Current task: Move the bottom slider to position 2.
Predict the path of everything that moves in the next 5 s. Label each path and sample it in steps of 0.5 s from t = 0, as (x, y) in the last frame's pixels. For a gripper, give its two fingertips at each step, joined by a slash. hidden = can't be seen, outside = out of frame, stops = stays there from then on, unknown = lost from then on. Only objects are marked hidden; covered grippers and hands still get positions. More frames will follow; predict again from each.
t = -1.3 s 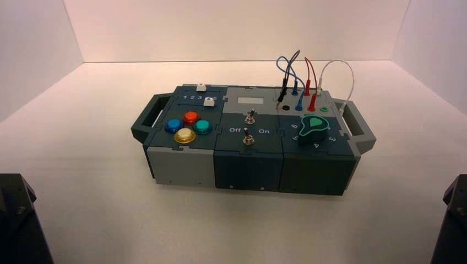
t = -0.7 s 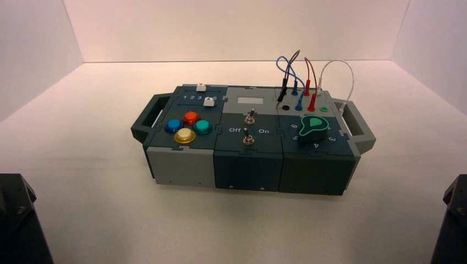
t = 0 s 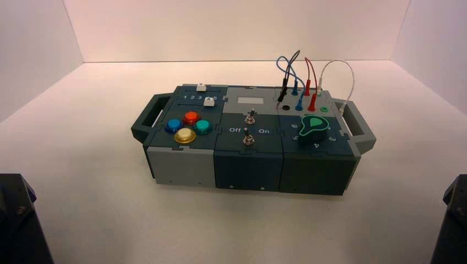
white slider knob: (209, 102) (209, 102) (209, 102) (209, 102) (209, 102) (209, 102) (209, 102) (208, 102) (204, 101) (193, 101) (193, 101)
left gripper: outside (130, 13)/(132, 9) (131, 30)/(134, 26) (129, 37)/(132, 33) (127, 41)/(130, 36) (124, 44)/(128, 40) stops
right gripper: outside outside (314, 12)/(316, 17) (288, 37)/(290, 40) (256, 67)/(258, 70) (224, 98)/(226, 99) (219, 108)/(221, 109) (215, 106)/(217, 106) (210, 104)/(212, 105) (199, 104)/(202, 105) (199, 104)/(202, 105)

